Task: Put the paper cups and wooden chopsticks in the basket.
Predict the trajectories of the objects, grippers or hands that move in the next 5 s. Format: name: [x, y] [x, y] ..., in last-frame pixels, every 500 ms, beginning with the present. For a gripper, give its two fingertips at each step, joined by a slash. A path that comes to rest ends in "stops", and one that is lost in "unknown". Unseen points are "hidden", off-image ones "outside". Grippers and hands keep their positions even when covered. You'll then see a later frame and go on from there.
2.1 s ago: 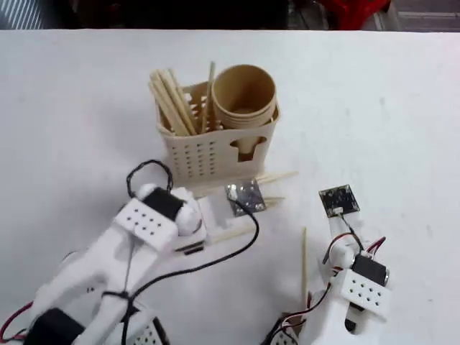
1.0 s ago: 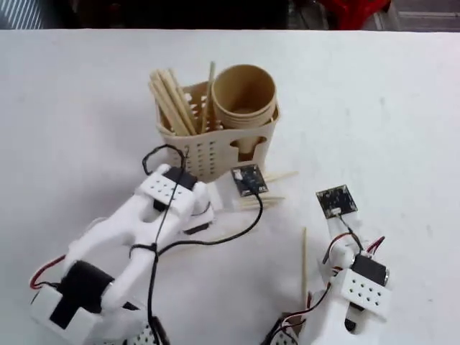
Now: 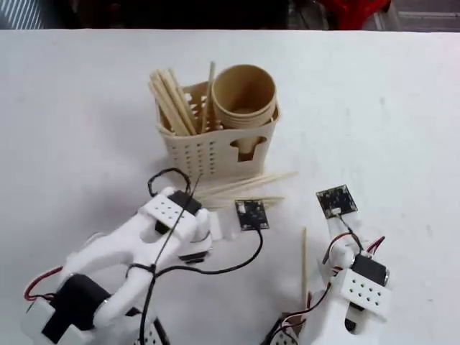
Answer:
wooden chopstick: [193, 244] [194, 245] [195, 246] [209, 170] [210, 101] [198, 65] [206, 123] [208, 141] stops
left gripper: [190, 240]/[193, 256] [192, 242]/[194, 252] [194, 244]/[195, 249] [200, 172]/[203, 176] [200, 102]/[205, 106] [191, 52]/[200, 55] [165, 69]/[182, 73] [63, 92]/[83, 89] [69, 129]/[87, 125] [70, 141]/[87, 137] [70, 141]/[87, 137]
right gripper: [323, 276]/[337, 272] [323, 276]/[337, 272] [323, 276]/[337, 272] [323, 276]/[337, 272] [323, 276]/[337, 272] [323, 276]/[337, 272] [322, 274]/[337, 269] [321, 262]/[335, 255] [254, 238]/[259, 220] [224, 227]/[223, 205] [225, 221]/[222, 199]

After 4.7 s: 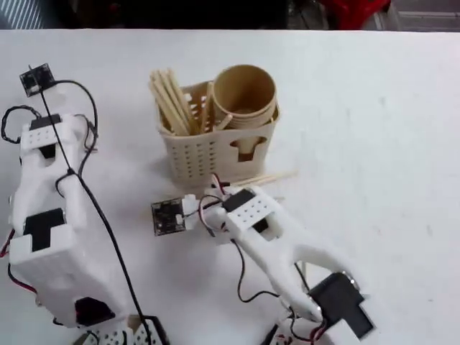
wooden chopstick: [238, 189] [236, 190] [228, 194] [221, 196] [219, 195] [221, 187] [185, 130] [137, 63] [152, 49] [170, 104] [172, 117]
wooden chopstick: [211, 189] [211, 189] [212, 190] [214, 190] [215, 191] [218, 185] [187, 131] [140, 67] [155, 57] [173, 117] [176, 132]
wooden chopstick: [206, 211] [206, 212] [210, 222] [213, 229] [207, 231] [203, 232] stops
wooden chopstick: [216, 208] [216, 209] [218, 219] [219, 225] [217, 227] stops
wooden chopstick: [224, 199] [226, 201] [241, 208] [251, 213] [251, 219] [252, 224] stops
right gripper: [224, 223]/[221, 200] [226, 220]/[223, 199] [221, 213]/[221, 193] [217, 207]/[217, 188] [212, 200]/[213, 189] [214, 188]/[216, 183] [190, 137]/[195, 131] [139, 71]/[146, 63] [154, 59]/[167, 51] [174, 81]/[192, 68] [199, 198]/[205, 180]

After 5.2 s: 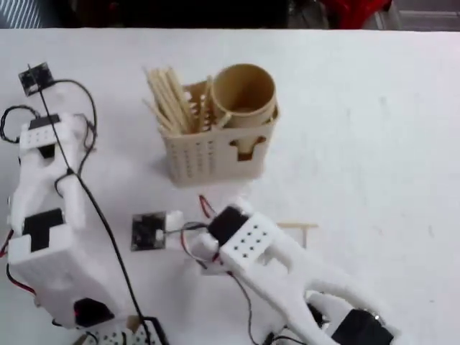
wooden chopstick: [203, 232] [203, 233] [198, 228] [194, 179] [187, 160] [181, 141] [177, 129] stops
wooden chopstick: [215, 229] [215, 230] [215, 233] [215, 234] [215, 234] [215, 234] [215, 234] [215, 234] [216, 230] [219, 218] [203, 163]
wooden chopstick: [252, 224] [252, 225] [252, 229] [252, 230] [252, 230] [252, 230] [252, 230] [252, 230] [254, 227] [249, 226] [242, 229]
right gripper: [210, 254]/[209, 234] [217, 241]/[217, 226] [215, 230]/[216, 224] [215, 186]/[219, 179] [200, 147]/[213, 136] [184, 108]/[206, 93] [189, 136]/[208, 116] [213, 224]/[217, 203] [218, 235]/[219, 224] [221, 222]/[223, 216] [210, 171]/[214, 166]

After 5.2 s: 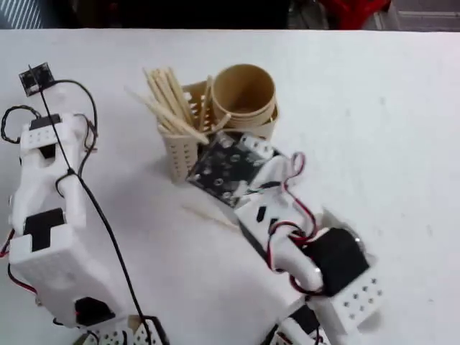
wooden chopstick: [191, 131] [186, 130] [181, 129] [177, 128] stops
wooden chopstick: [241, 231] [241, 231] [241, 231] [241, 231] [241, 231] [241, 231] [241, 230] [233, 181] [167, 52] [164, 40] [164, 40]
right gripper: [202, 142]/[208, 136] [193, 122]/[205, 114] [183, 103]/[203, 91] [180, 100]/[203, 86] [201, 166]/[217, 151] [222, 231]/[231, 216] [230, 224]/[234, 219] [211, 162]/[216, 157] [164, 56]/[172, 50] [150, 26]/[160, 21] [155, 30]/[165, 27]

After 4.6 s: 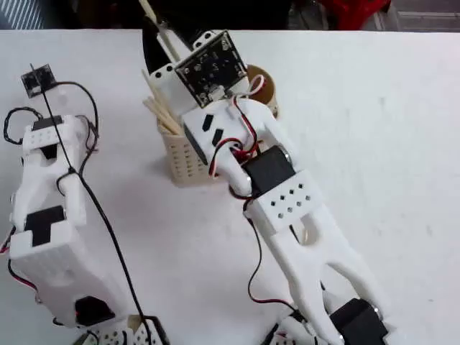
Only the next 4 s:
wooden chopstick: [164, 37] [166, 47] [181, 87] [198, 139] stops
left gripper: [70, 142]/[88, 137] [72, 142]/[89, 138] [72, 142]/[89, 138] [74, 145]/[91, 141] [88, 161]/[103, 158] [101, 177]/[115, 175] [98, 185]/[111, 182] [112, 223]/[126, 220] [104, 231]/[118, 228]
right gripper: [147, 19]/[157, 15] [158, 38]/[167, 35] [175, 81]/[188, 76] [207, 136]/[234, 119] [251, 182]/[274, 169] [295, 229]/[313, 220] [293, 248]/[308, 239] [289, 243]/[305, 236] [293, 244]/[309, 238]

